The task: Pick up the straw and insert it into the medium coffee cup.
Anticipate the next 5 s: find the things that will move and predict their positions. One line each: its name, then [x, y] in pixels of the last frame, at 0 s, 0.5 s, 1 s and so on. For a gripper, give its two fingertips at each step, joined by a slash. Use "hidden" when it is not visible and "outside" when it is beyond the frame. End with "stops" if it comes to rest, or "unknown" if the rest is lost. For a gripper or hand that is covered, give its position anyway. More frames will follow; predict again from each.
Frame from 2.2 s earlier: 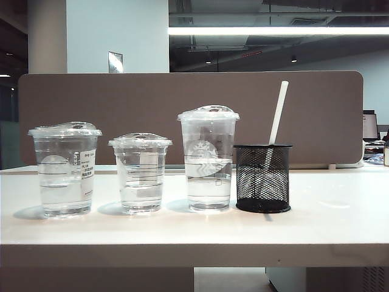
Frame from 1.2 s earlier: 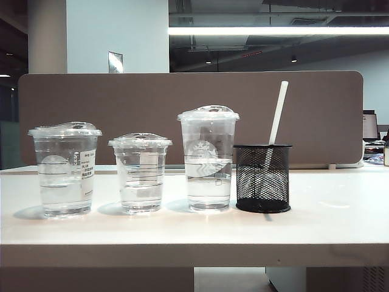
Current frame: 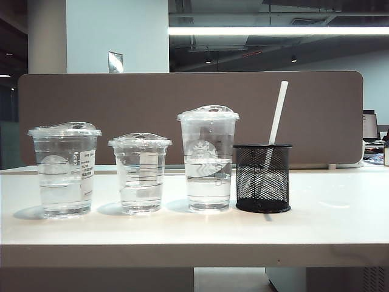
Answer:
white straw: [271, 142] [271, 142] [271, 142] [271, 142] [271, 142] [271, 142] [271, 142] [269, 140] [267, 118] [235, 39] [162, 15]
black robot gripper: outside outside outside outside outside [284, 116]/[301, 119] [263, 128]/[281, 129] [261, 128]/[272, 130] [264, 98]/[272, 99] outside outside

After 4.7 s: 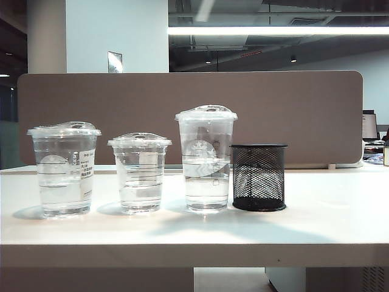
white straw: [218, 0] [131, 23] [97, 46] [89, 65] [79, 126] [76, 142] stops
black robot gripper: outside [103, 6]/[111, 6] [92, 21]/[100, 21] [83, 38]/[93, 38] outside outside outside [362, 29]/[367, 32] [340, 86]/[342, 93] [357, 108]/[359, 114] outside

